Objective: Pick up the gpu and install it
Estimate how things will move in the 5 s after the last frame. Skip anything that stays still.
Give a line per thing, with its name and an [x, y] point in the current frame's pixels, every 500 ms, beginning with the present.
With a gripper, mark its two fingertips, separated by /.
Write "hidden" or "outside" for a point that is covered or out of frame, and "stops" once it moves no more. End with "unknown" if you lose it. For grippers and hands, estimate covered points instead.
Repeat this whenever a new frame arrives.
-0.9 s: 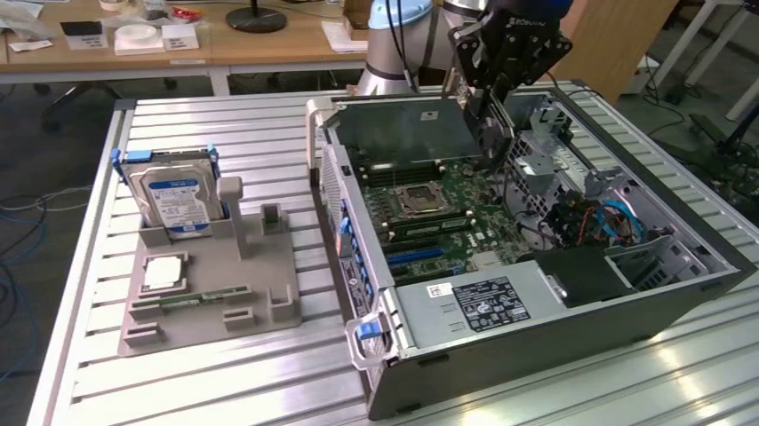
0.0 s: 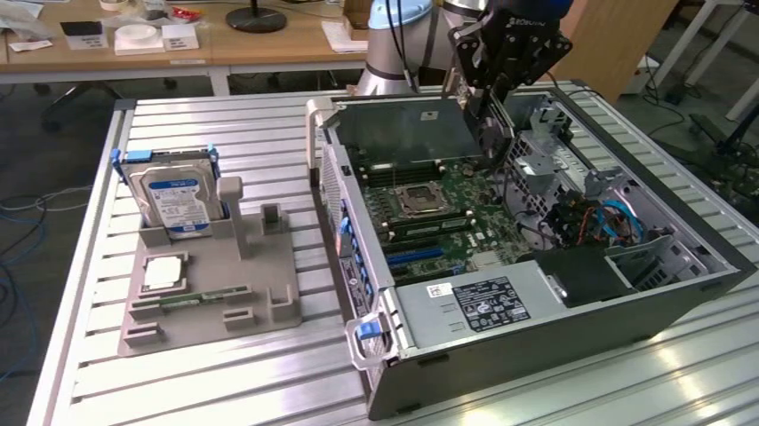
graphics card: [485, 117] [486, 117] [487, 116] [489, 116] [495, 115] [500, 115] [506, 114] [515, 114] [520, 113] [524, 112] [527, 112]
gripper: [489, 110]/[476, 111] [489, 110]/[476, 111] [490, 110]/[477, 111] [491, 110]/[479, 111] [496, 110]/[483, 110] [505, 109]/[492, 110] [513, 108]/[500, 109] [520, 108]/[508, 108] [527, 107]/[515, 108] stops

